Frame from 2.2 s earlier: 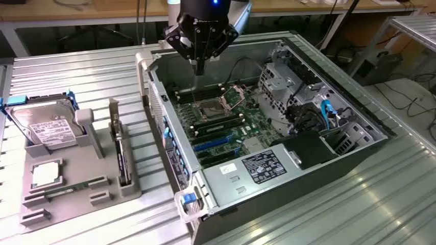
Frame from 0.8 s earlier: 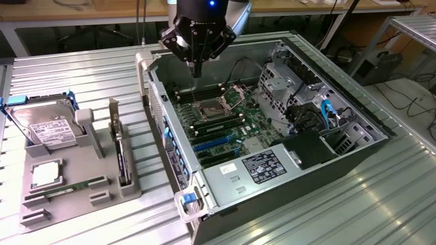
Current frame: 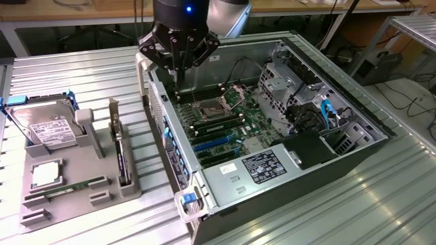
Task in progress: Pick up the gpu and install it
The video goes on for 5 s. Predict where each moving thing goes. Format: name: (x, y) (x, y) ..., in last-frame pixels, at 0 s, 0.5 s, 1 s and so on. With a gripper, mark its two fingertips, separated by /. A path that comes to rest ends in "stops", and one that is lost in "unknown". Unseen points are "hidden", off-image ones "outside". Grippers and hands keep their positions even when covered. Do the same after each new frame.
gripper: (183, 83)/(182, 83) (173, 87)/(173, 87) (163, 91)/(162, 91) (152, 95)/(151, 95) (139, 101)/(139, 101) (120, 110)/(119, 110) (115, 113)/(114, 113) (114, 113)/(114, 113) (114, 113)/(114, 113) (121, 112)/(107, 114) (125, 111)/(104, 115)

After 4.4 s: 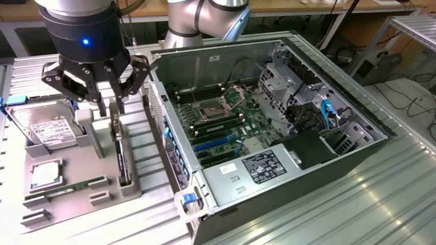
gripper: (118, 113)/(111, 114) (125, 111)/(104, 115) (125, 114)/(104, 118) (124, 119)/(104, 123) (124, 123)/(104, 126) (124, 126)/(105, 129) (125, 129)/(106, 133) (126, 132)/(107, 136) (127, 136)/(108, 139) (128, 139)/(110, 142) (128, 142)/(111, 145)

